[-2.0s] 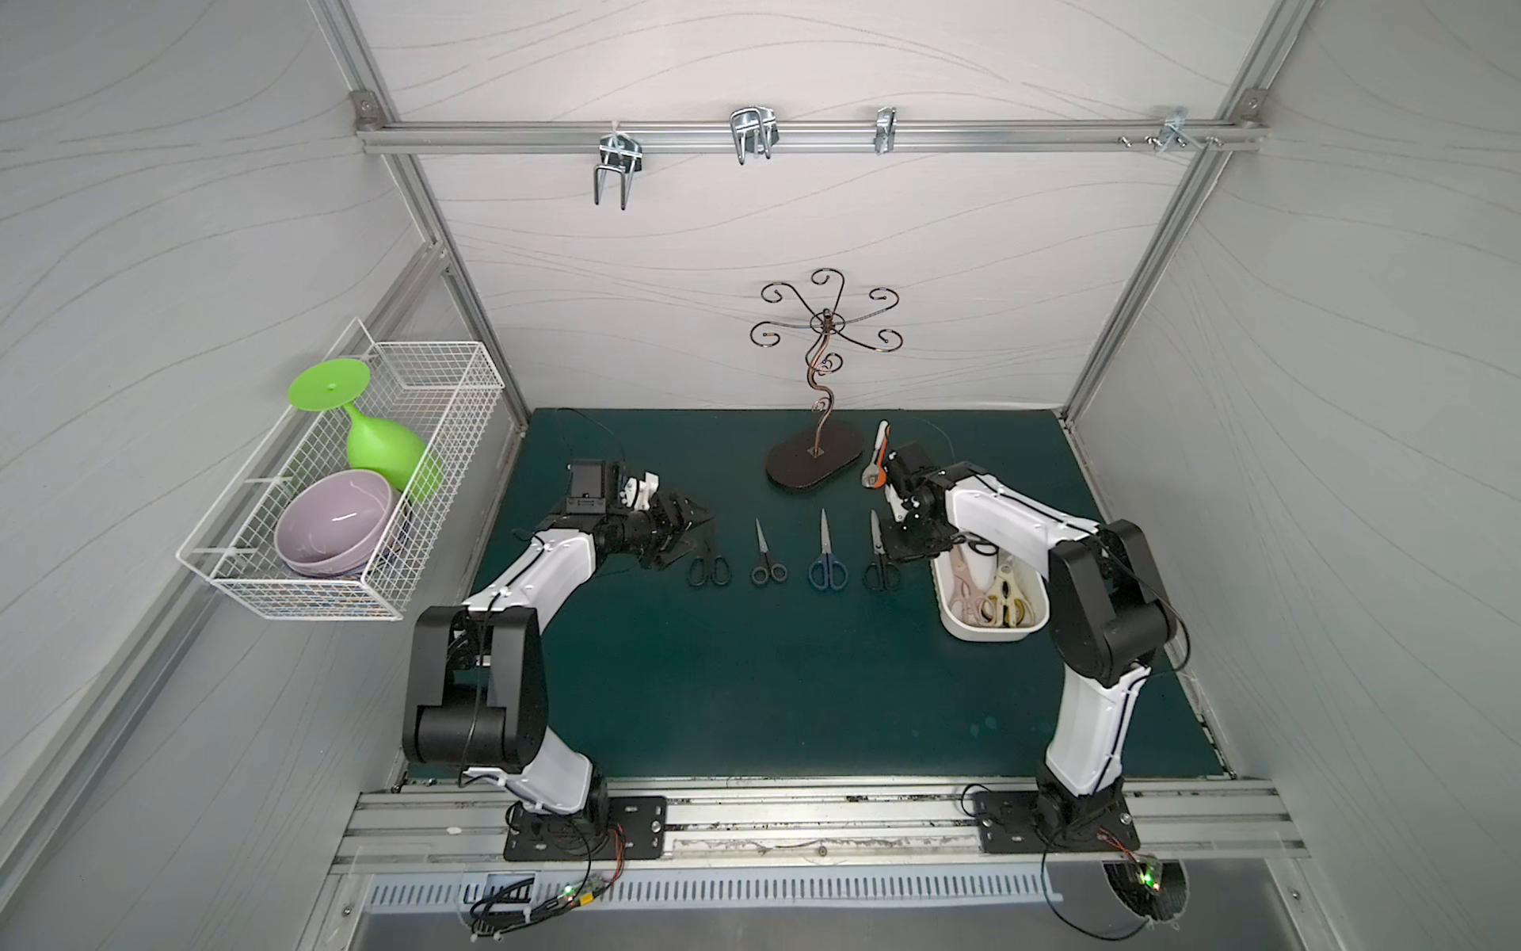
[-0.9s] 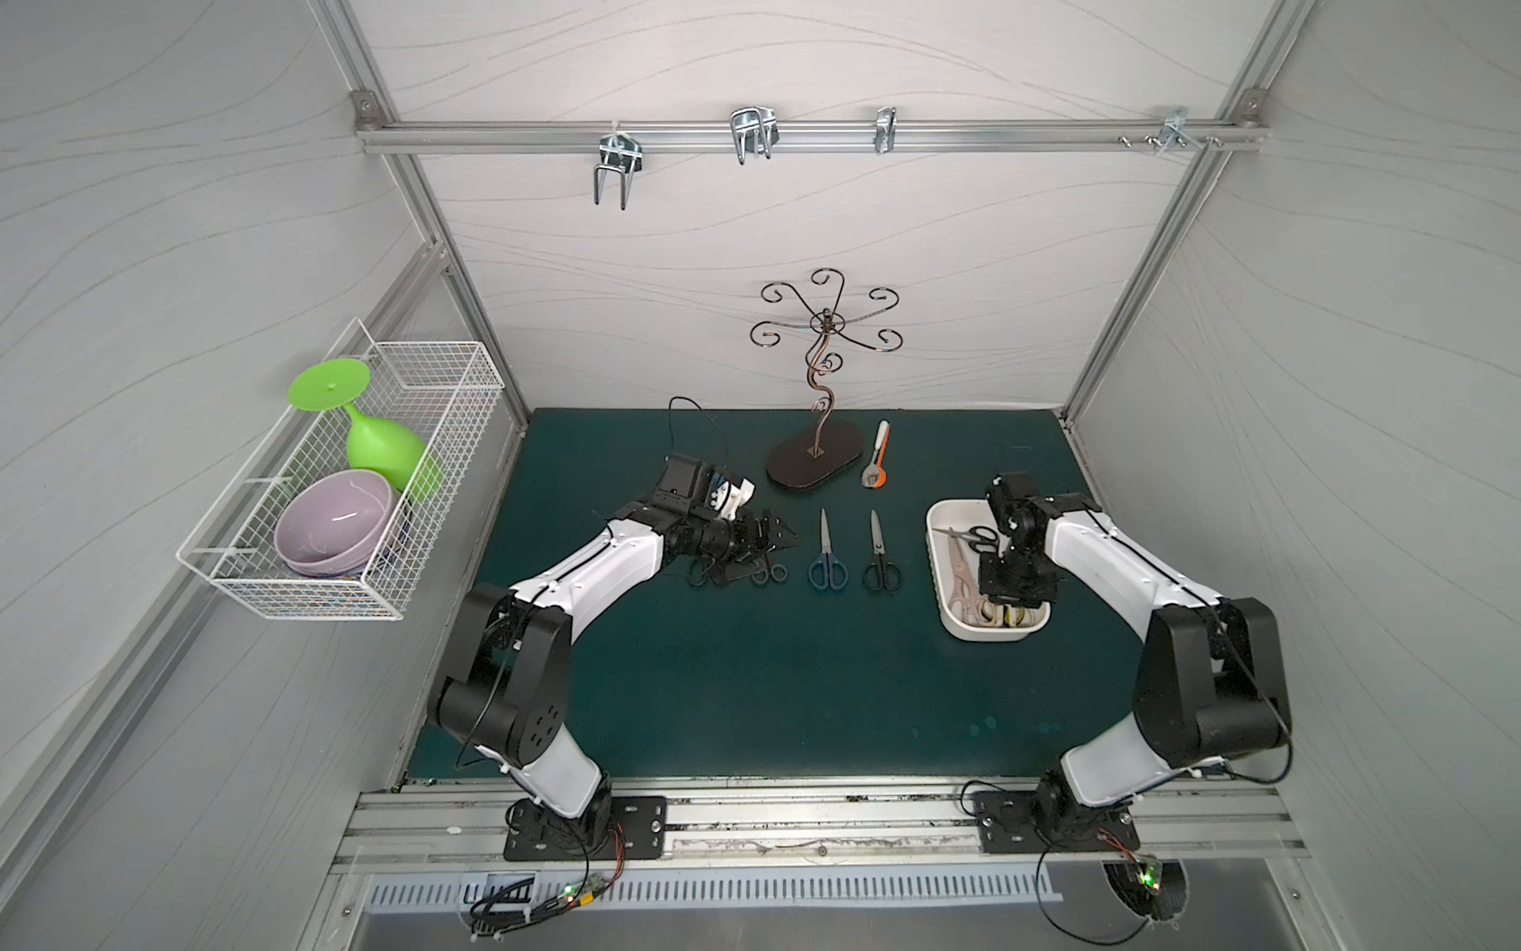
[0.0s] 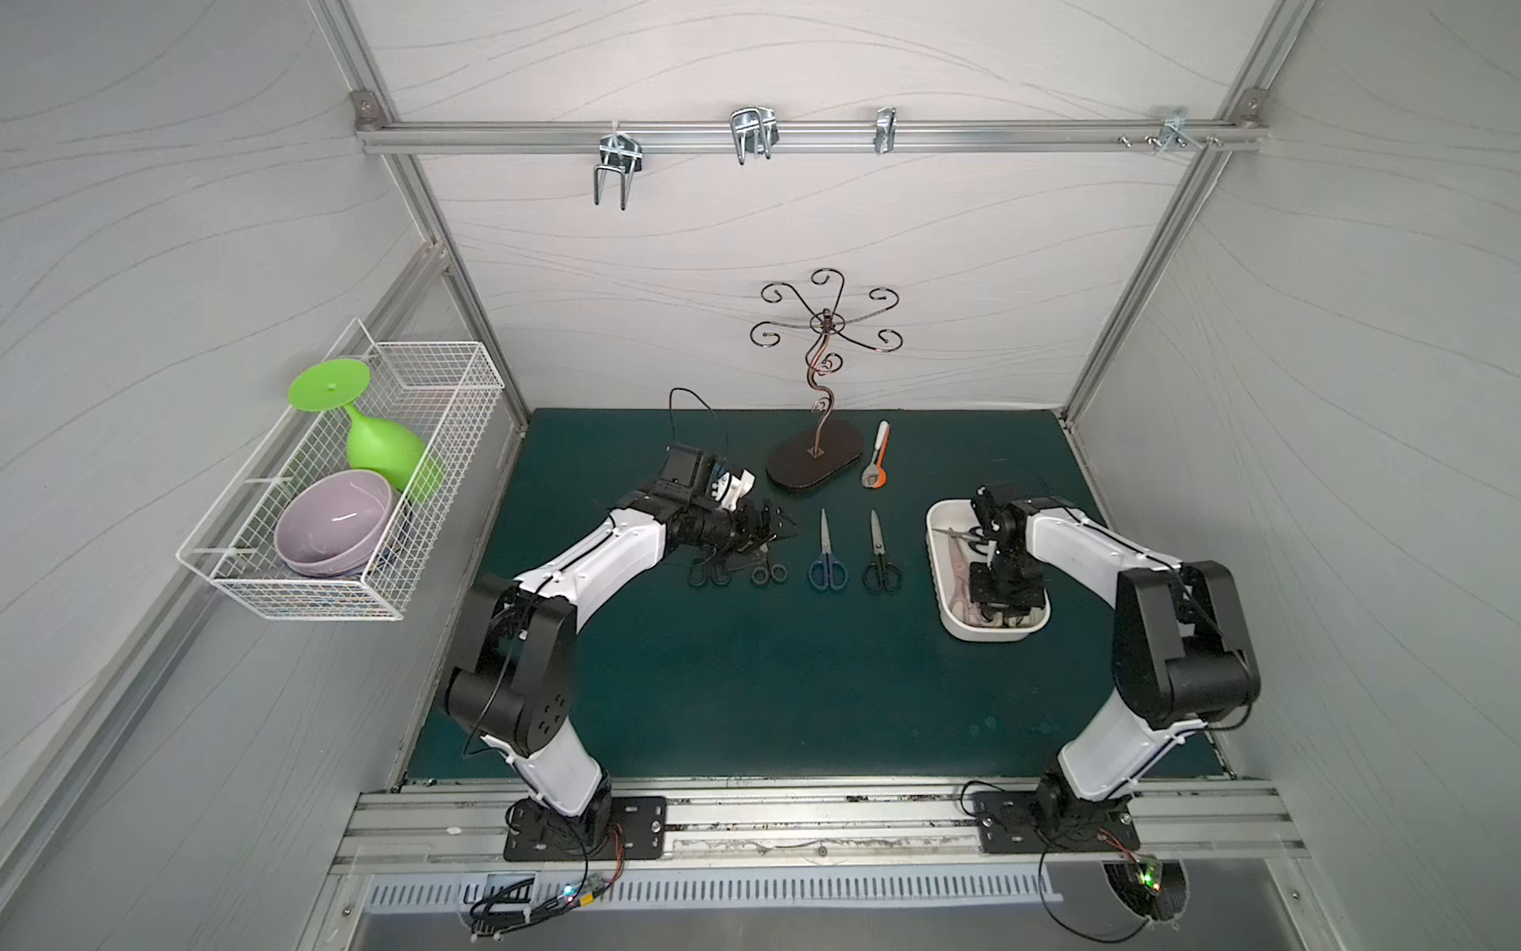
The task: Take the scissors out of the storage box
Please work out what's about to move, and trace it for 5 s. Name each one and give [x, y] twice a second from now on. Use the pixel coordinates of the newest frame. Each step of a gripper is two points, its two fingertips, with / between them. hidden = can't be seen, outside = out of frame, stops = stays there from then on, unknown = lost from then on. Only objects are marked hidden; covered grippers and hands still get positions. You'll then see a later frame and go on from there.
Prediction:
pink scissors: [962, 585] [962, 585] [962, 585] [964, 584] [965, 582] [967, 580] [969, 580] [972, 563] [960, 545] [905, 530] [864, 524]
left gripper: [794, 516]/[794, 530] [794, 515]/[794, 529] [794, 514]/[794, 528] [794, 514]/[794, 528] [795, 514]/[795, 528] [796, 514]/[796, 528] [796, 514]/[796, 528] [796, 514]/[796, 528] [796, 518]/[796, 532] [812, 525]/[812, 543] [829, 529]/[829, 551]
right gripper: [977, 606]/[996, 613] [979, 603]/[997, 610] [981, 600]/[998, 607] [979, 600]/[994, 606] [976, 601]/[990, 606] [973, 601]/[985, 606] [972, 600]/[982, 604] [976, 586]/[983, 591] [967, 573]/[973, 579] [920, 557]/[923, 566] [883, 552]/[885, 561]

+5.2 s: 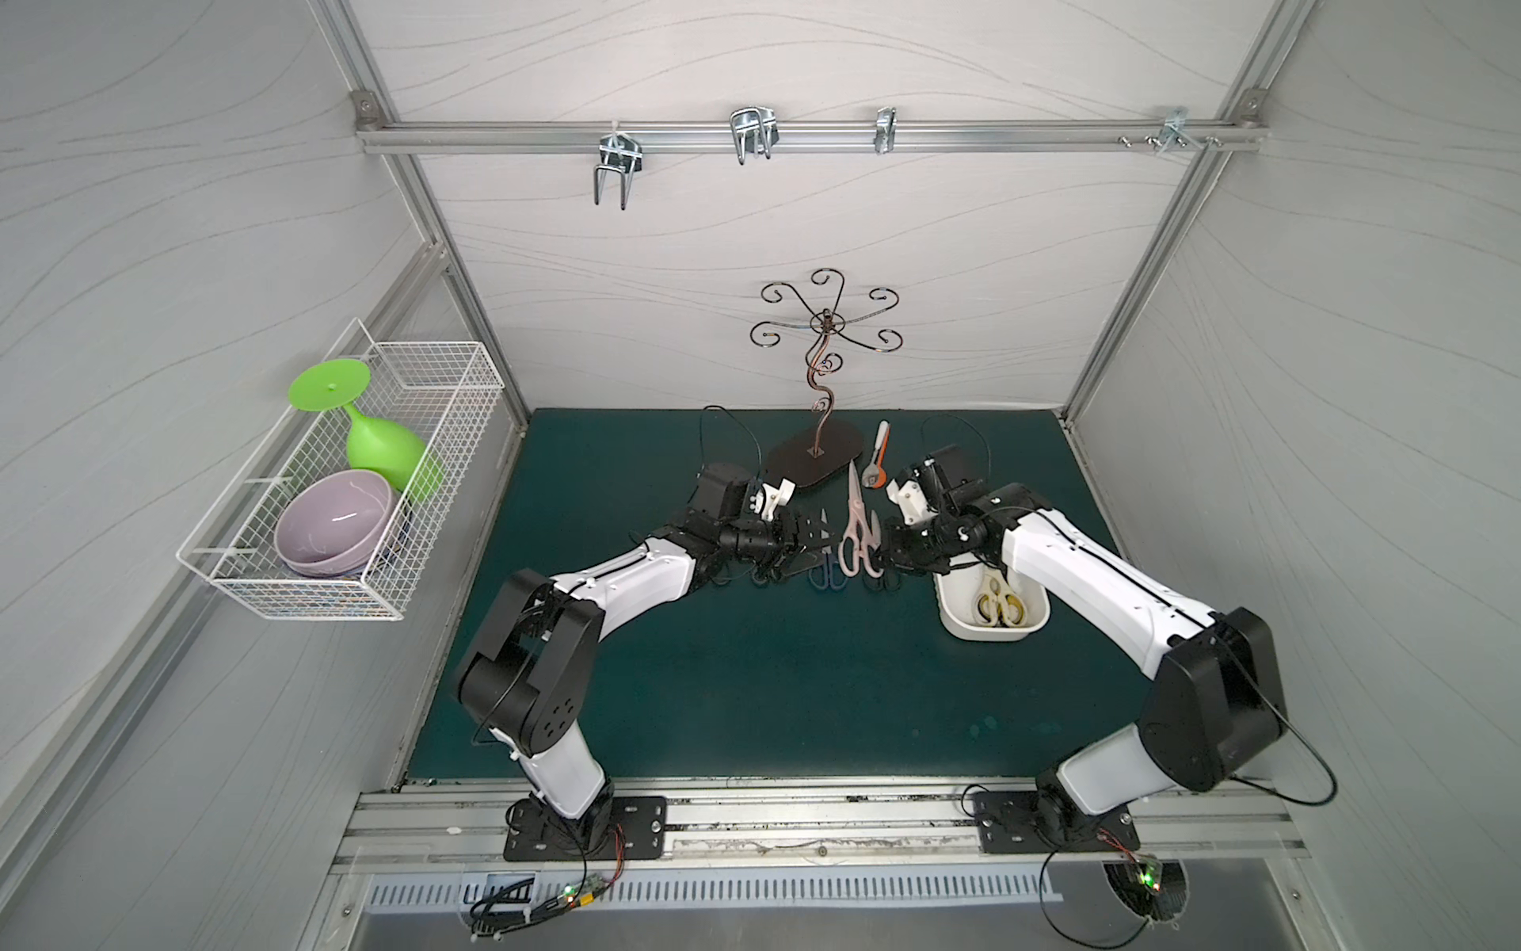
pink scissors: [858, 523] [848, 521] [846, 523] [805, 553] [763, 592] [725, 649] [718, 657] [715, 660] [706, 665] stops
left gripper: [834, 530]/[834, 552] [841, 535]/[841, 552] [844, 544]/[844, 552] [801, 571]/[800, 578] [759, 606]/[756, 613] [721, 662]/[719, 669] [715, 666]/[713, 673] [712, 669]/[710, 676] [702, 672]/[691, 684] [700, 666]/[660, 689] [699, 632]/[642, 658]

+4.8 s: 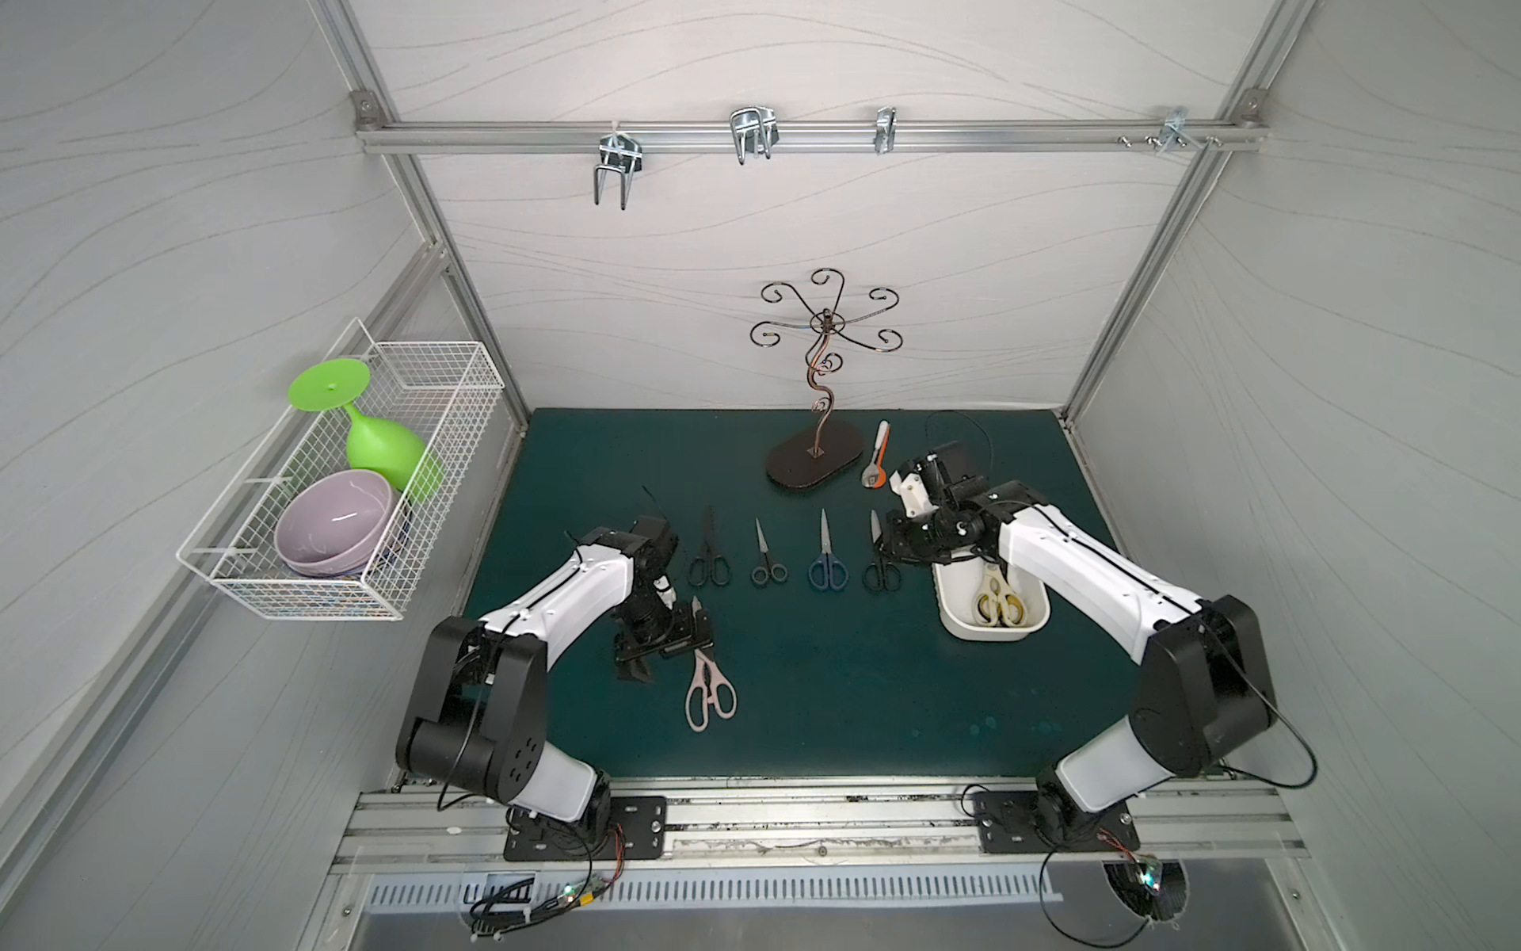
cream-handled scissors: [998, 587] [998, 587] [998, 587] [998, 587] [998, 587] [998, 587] [998, 586] [998, 579] [994, 562] [969, 549] [877, 586]
left gripper: [694, 649]/[637, 678] [706, 606]/[649, 628] [744, 578]/[699, 602] [746, 568]/[713, 590] [728, 500]/[731, 516] [731, 507]/[733, 523] [726, 510]/[728, 527] [722, 509]/[725, 526] [723, 511]/[725, 528] [721, 510]/[723, 527] [700, 505]/[702, 521]
right gripper: [875, 542]/[879, 561] [875, 542]/[879, 561] [913, 528]/[917, 547] [915, 530]/[920, 549] [959, 549]/[976, 563] [965, 574]/[986, 584] [967, 585]/[988, 593] [974, 582]/[988, 587] [978, 571]/[992, 576] [957, 568]/[971, 573] [869, 607]/[883, 611]

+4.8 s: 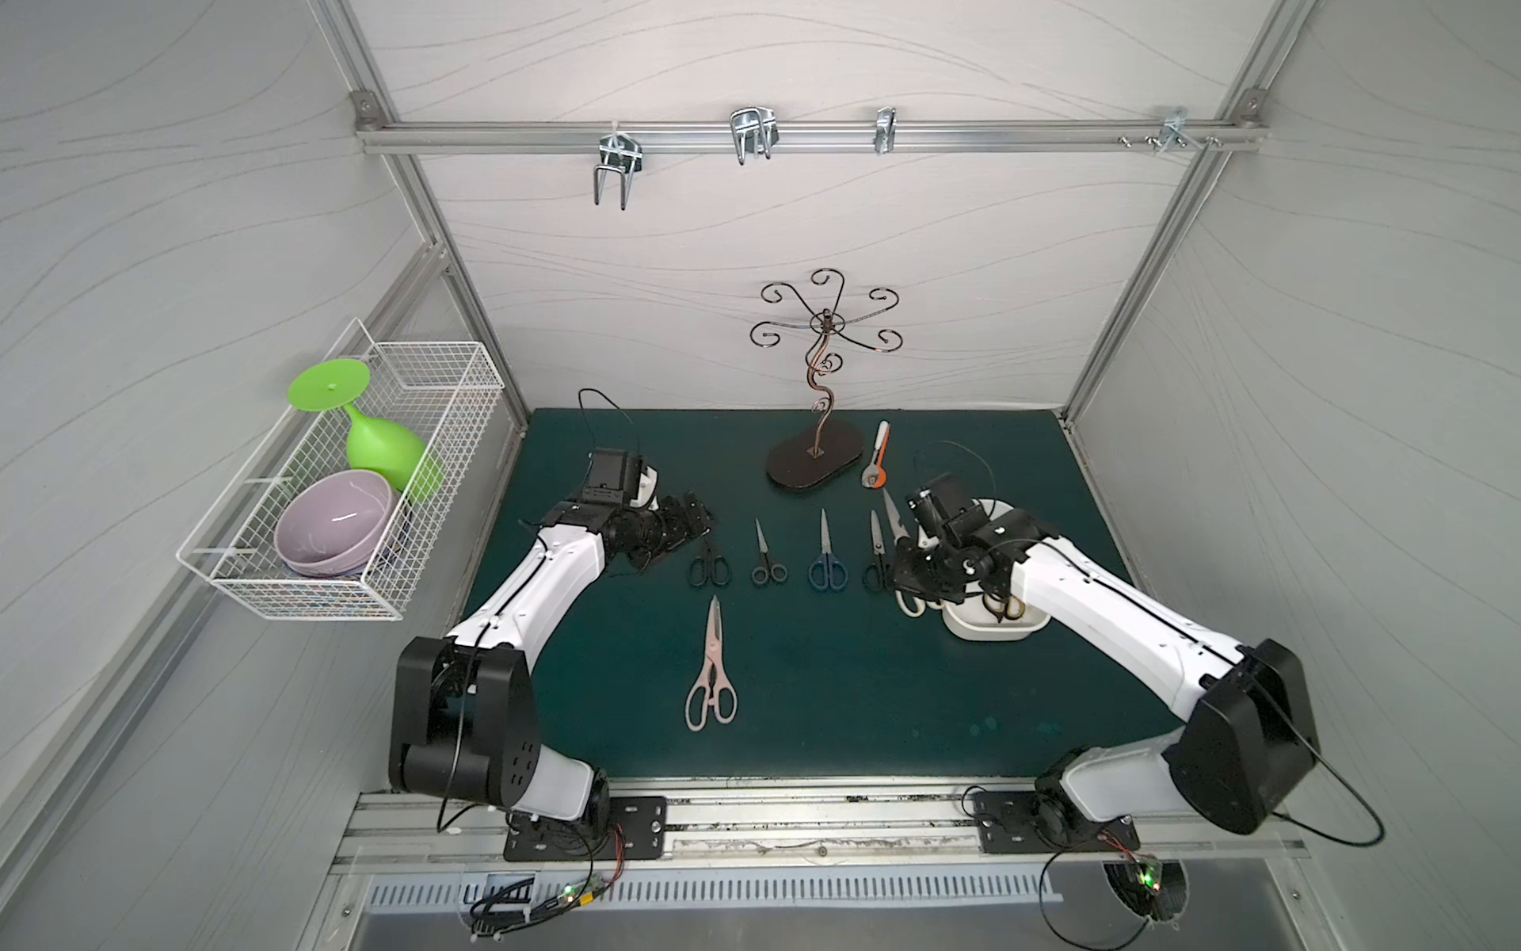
cream-handled scissors: [910, 561] [828, 624] [791, 649] [772, 656] stops
left gripper: [708, 506]/[711, 523] [687, 502]/[690, 517] [676, 498]/[679, 512] [675, 497]/[677, 511] [673, 497]/[675, 511] [683, 499]/[685, 513] [724, 518]/[724, 532] [742, 525]/[742, 539] stops
right gripper: [903, 582]/[917, 587] [817, 643]/[831, 646] [779, 666]/[793, 668] [762, 672]/[779, 675] [750, 658]/[779, 665] [812, 572]/[837, 585] [913, 526]/[937, 540] [972, 562]/[998, 576] [982, 577]/[1005, 588] stops

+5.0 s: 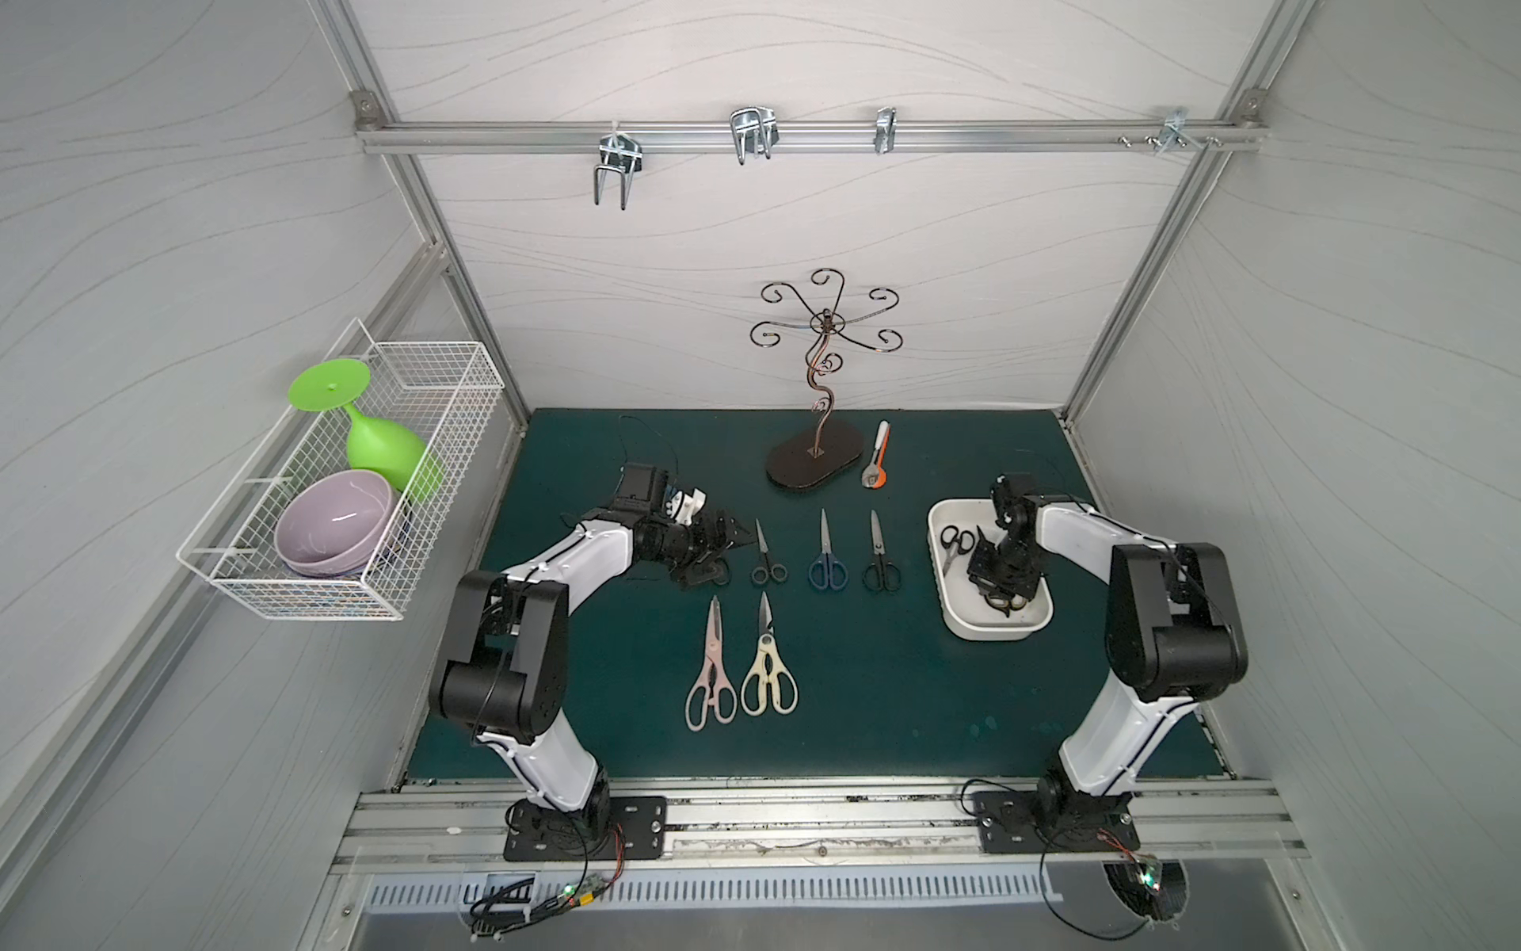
yellow and black scissors: [1001, 575] [1003, 566] [1008, 533] [924, 589] [865, 630] [849, 643] [834, 656] stops
left gripper: [746, 528]/[746, 542] [746, 528]/[746, 542] [746, 528]/[746, 542] [728, 516]/[730, 530] [714, 506]/[717, 520] [711, 504]/[714, 518] [708, 502]/[711, 516] [706, 502]/[708, 516] [715, 502]/[717, 516] [750, 524]/[751, 538] [760, 528]/[760, 543]
right gripper: [991, 585]/[1003, 590] [996, 578]/[1008, 582] [998, 549]/[1010, 554] [915, 610]/[928, 613] [855, 650]/[869, 653] [840, 662]/[854, 664] [825, 673]/[839, 675] [813, 656]/[841, 663] [880, 565]/[901, 579] [934, 546]/[955, 558] [957, 530]/[977, 540]

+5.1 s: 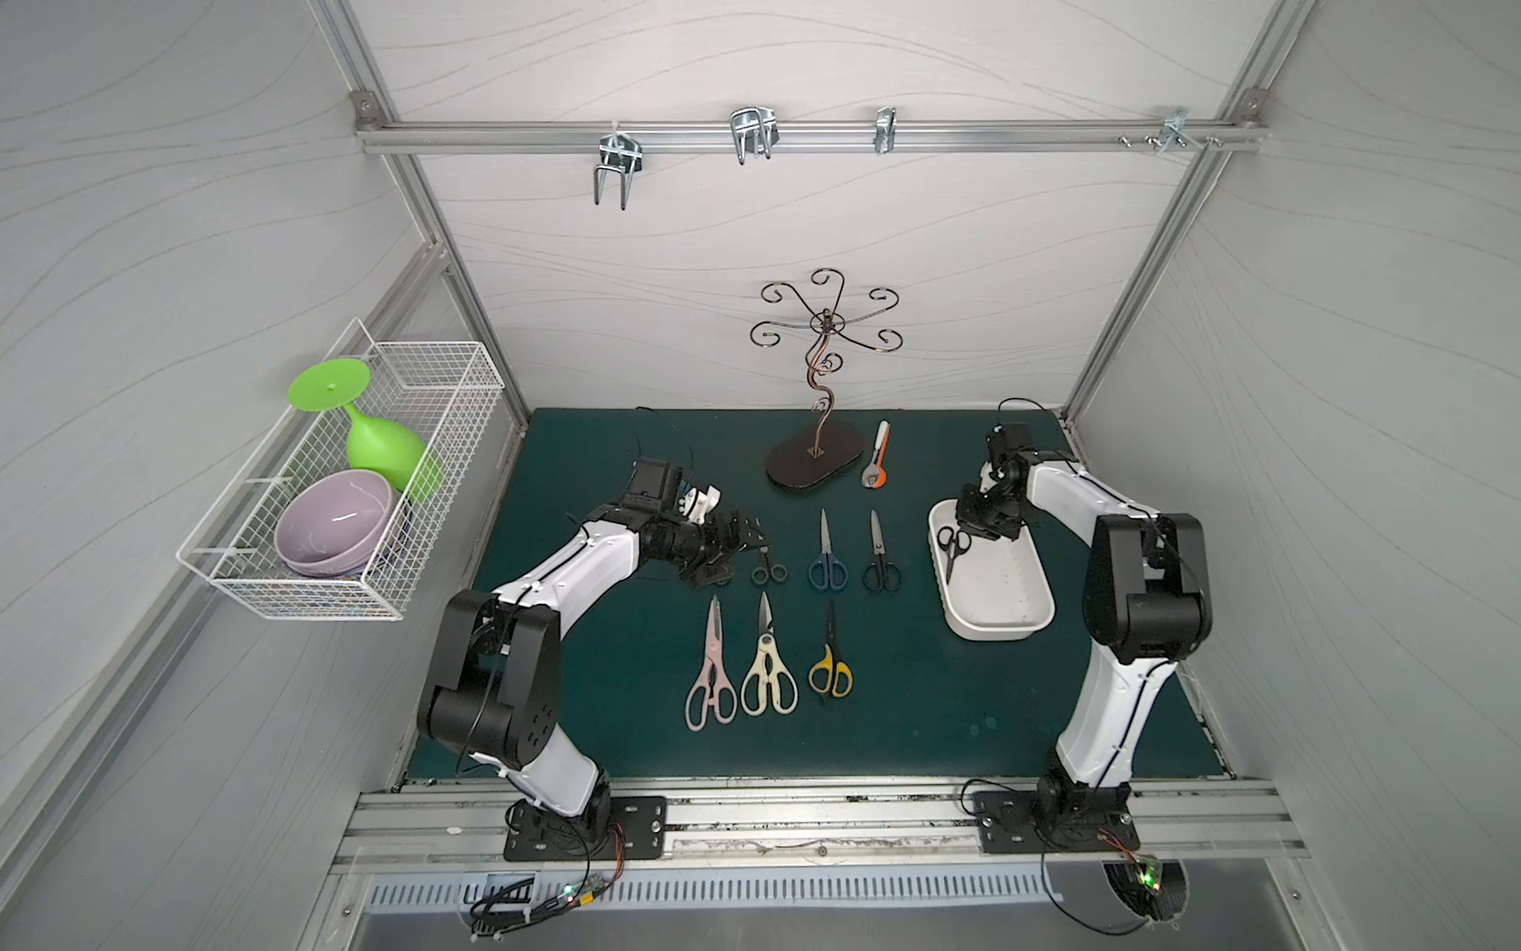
small black scissors: [953, 549] [953, 549] [953, 549] [954, 540] [966, 543] [976, 528] [905, 528] [891, 525] [889, 526] [884, 539] [870, 568]
left gripper: [760, 528]/[760, 542] [763, 525]/[763, 540] [763, 523]/[763, 537] [764, 522]/[764, 536] [776, 507]/[776, 522] [830, 521]/[828, 538] [871, 526]/[868, 545] [882, 533]/[880, 551] [886, 540]/[884, 547] [881, 553]/[878, 560] [865, 582]/[860, 590]
right gripper: [960, 525]/[979, 535] [960, 528]/[977, 537] [960, 532]/[972, 539] [963, 530]/[970, 535] [975, 527]/[982, 531] [984, 511]/[991, 516] [914, 506]/[921, 513] [903, 504]/[910, 511] [903, 504]/[910, 512] [910, 496]/[921, 511] [936, 480]/[943, 499]

